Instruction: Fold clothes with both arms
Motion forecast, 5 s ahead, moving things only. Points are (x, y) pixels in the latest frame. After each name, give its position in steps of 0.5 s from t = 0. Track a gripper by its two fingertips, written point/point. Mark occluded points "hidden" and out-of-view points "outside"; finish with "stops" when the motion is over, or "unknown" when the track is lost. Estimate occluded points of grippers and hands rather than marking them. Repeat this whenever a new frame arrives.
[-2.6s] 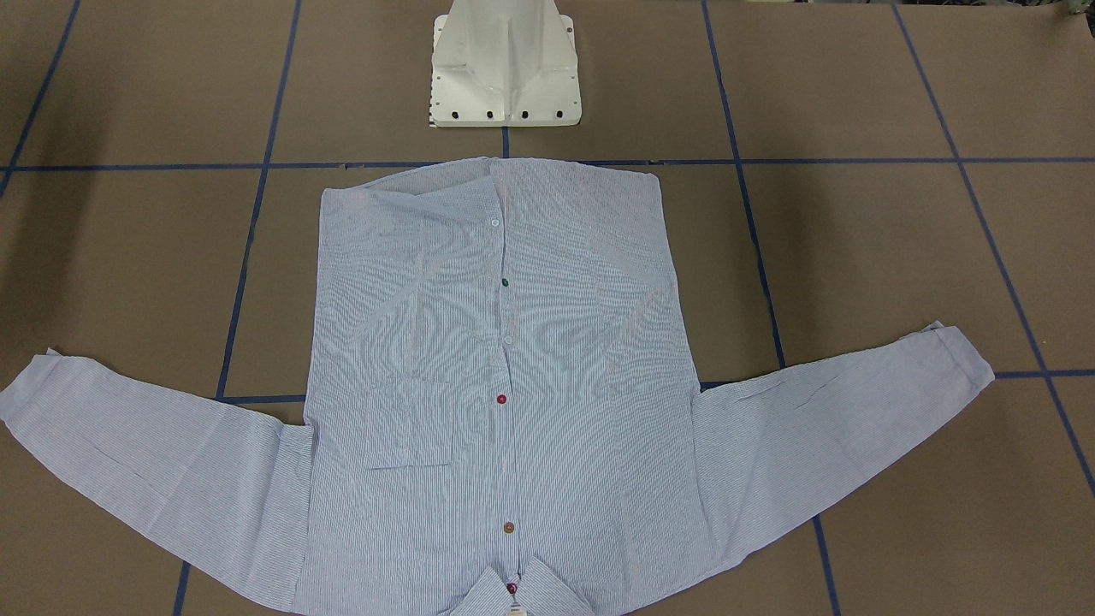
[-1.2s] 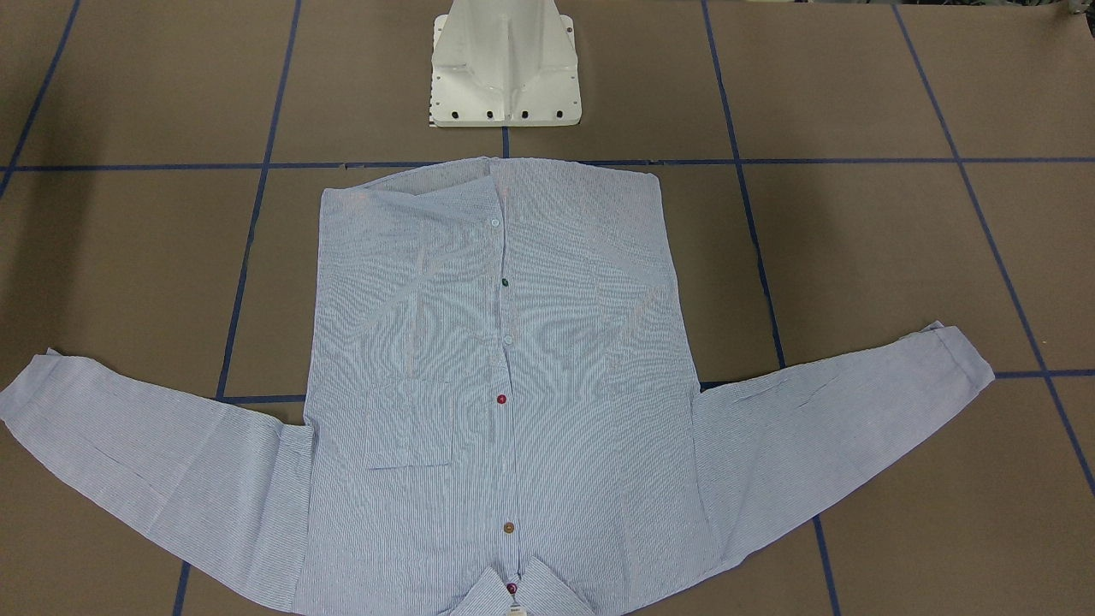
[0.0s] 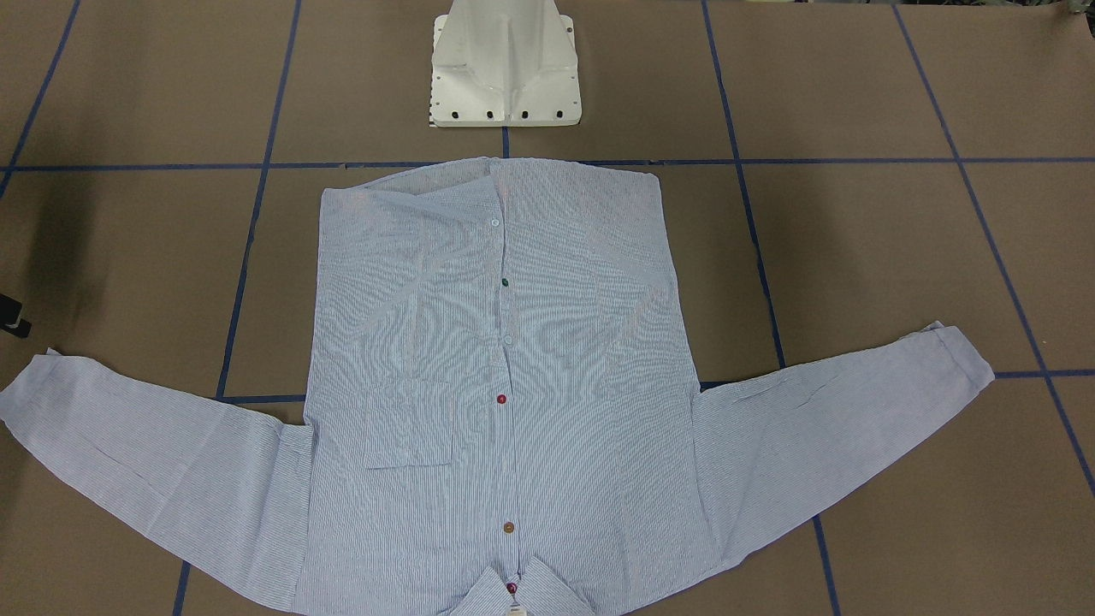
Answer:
light blue striped shirt: (496, 411) (496, 411) (496, 411) (496, 411) (496, 411) (496, 411) (496, 411) (496, 411) (508, 408) (540, 402) (543, 402)
robot's right gripper: (27, 332)/outside (55, 351)/outside (62, 352)/(15, 356) (61, 353)/(27, 356) (63, 354)/(30, 357) (59, 358)/(39, 359) (43, 363)/(42, 363) (25, 344)/(24, 344) (162, 355)/(161, 355) (338, 361)/(337, 361) (477, 388)/(476, 388)

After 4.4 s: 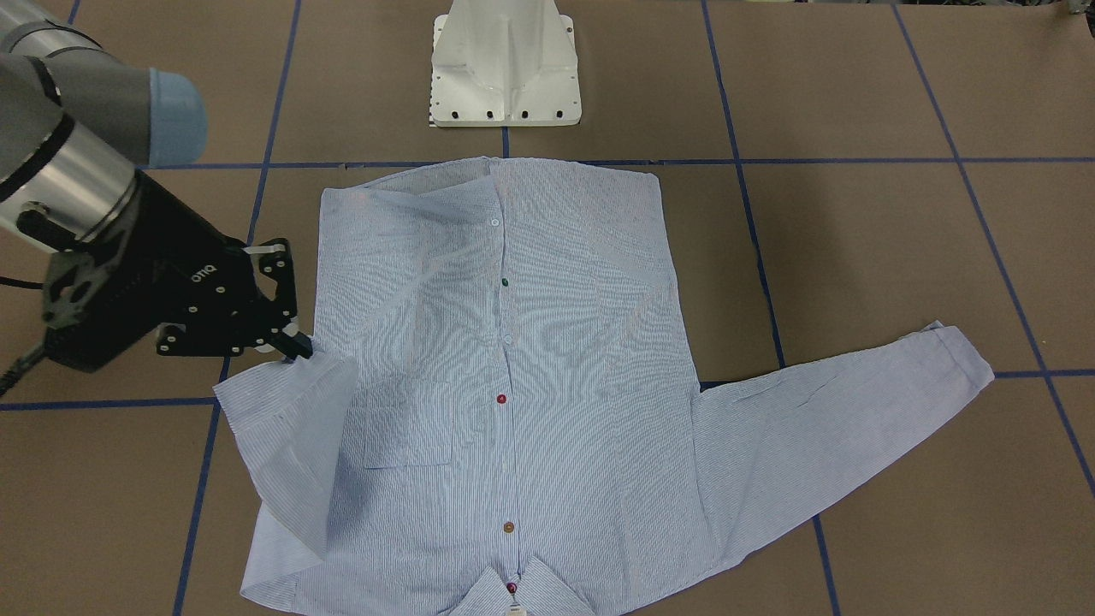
robot's right gripper: (303, 354)/(303, 354) (462, 386)/(461, 386) (520, 393)/(520, 394) (589, 397)/(588, 398) (625, 388)/(596, 407) (651, 366)/(591, 400) (614, 406)/(548, 422) (588, 436)/(524, 440) (589, 443)/(527, 446) (595, 444)/(538, 448) (613, 440)/(557, 444)

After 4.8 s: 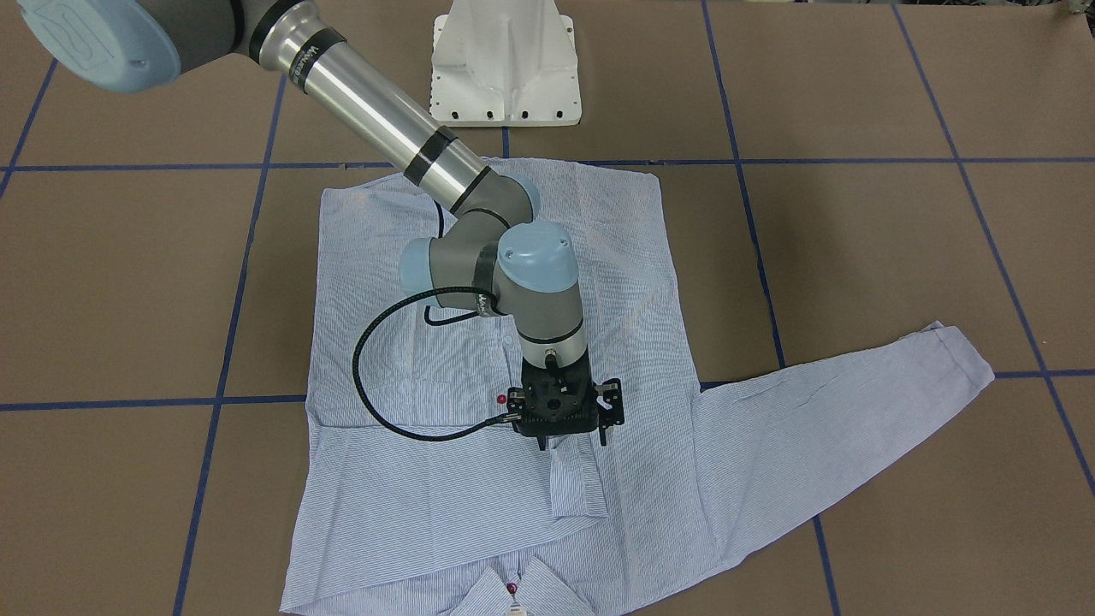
robot's left gripper: outside outside outside outside outside outside/(1051, 334) (997, 335)/(957, 344) (987, 336)/(950, 346) (977, 345)/(958, 351) (967, 351)/(966, 352) (953, 344)/(953, 344)
robot's right gripper: (602, 442)/(546, 446) (629, 434)/(577, 439) (640, 427)/(605, 432) (709, 389)/(669, 399) (766, 319)/(693, 335) (718, 281)/(635, 289) (591, 284)/(506, 287) (542, 288)/(454, 291) (539, 288)/(451, 291) (534, 291)/(447, 293) (514, 291)/(427, 294)

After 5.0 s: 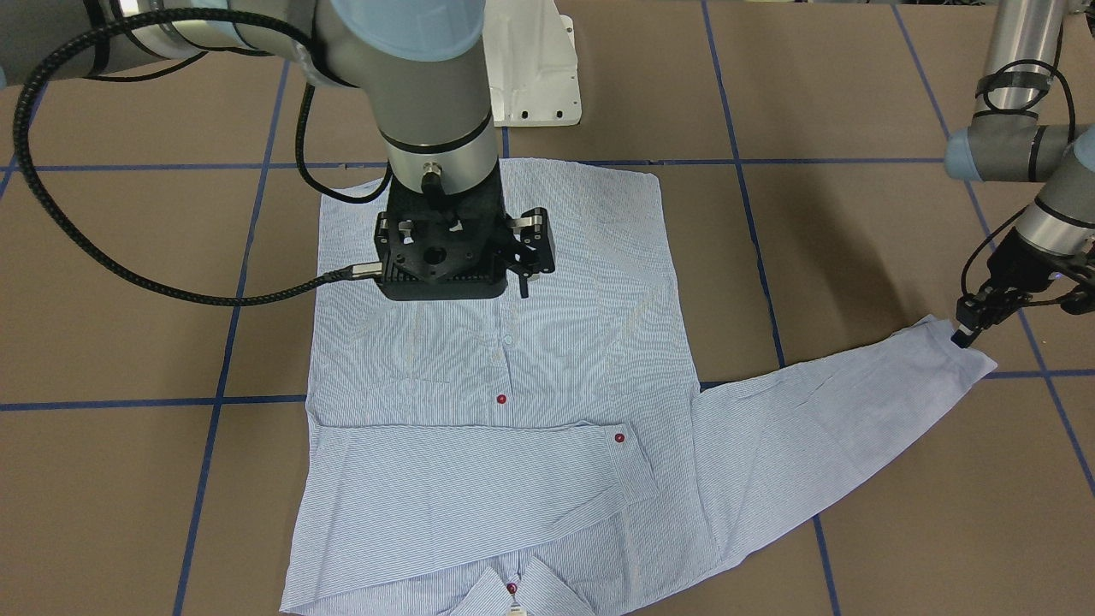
light blue striped shirt: (547, 402) (547, 401) (538, 400) (523, 399) (509, 399) stops
robot's left gripper: (957, 346)/(957, 346) (928, 332)/(928, 332) (865, 341)/(865, 341) (752, 385)/(752, 385) (596, 382)/(595, 382) (532, 363)/(532, 363) (501, 379)/(501, 379) (466, 387)/(465, 387) (447, 391)/(447, 391) (415, 398)/(415, 398) (395, 354)/(352, 359)
robot's right gripper: (521, 291)/(433, 294) (419, 301)/(333, 304) (252, 335)/(162, 339) (71, 325)/outside outside outside stops

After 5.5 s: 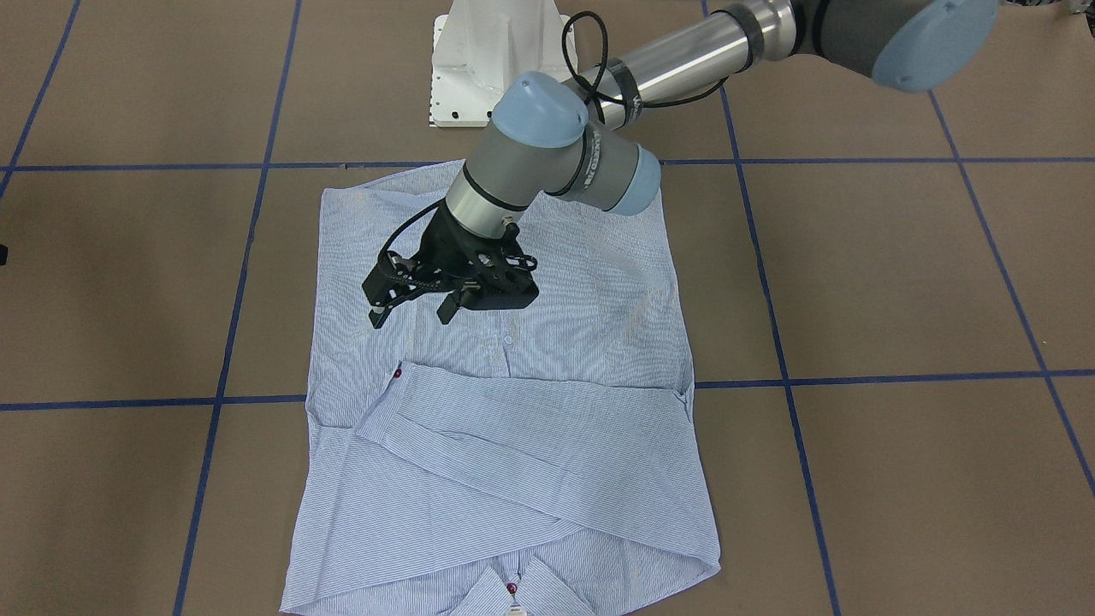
robot's left gripper: (437, 323)/(375, 325) (551, 257)/(490, 251) (652, 219)/(593, 209) (678, 221)/(620, 213) stops
robot's right gripper: (5, 259)/outside (129, 210)/(53, 222) (268, 202)/(202, 213) (331, 199)/(273, 207) (351, 212)/(296, 219) (354, 209)/(305, 215) (350, 208)/(309, 212) (345, 207)/(313, 210) (343, 206)/(311, 209) (339, 207)/(314, 209) (339, 205)/(327, 206)

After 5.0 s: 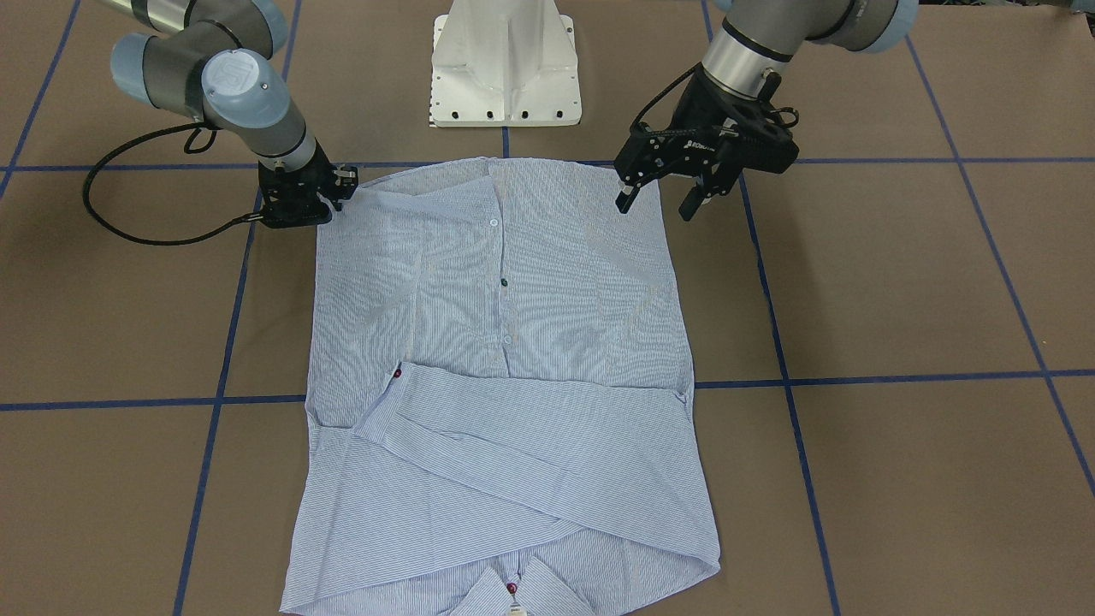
robot's left gripper: (680, 220)/(622, 212) (682, 223)/(624, 216) (690, 218)/(635, 216) (662, 193)/(612, 196) (664, 201)/(619, 206) (663, 203)/(626, 208) (665, 204)/(633, 209) (663, 205)/(639, 209) (660, 205)/(641, 208) (649, 205)/(648, 205) (649, 194)/(649, 194)
robot's right gripper: (339, 205)/(327, 207) (336, 204)/(336, 204) (344, 194)/(344, 194) (352, 182)/(352, 182) (350, 182)/(350, 182) stops

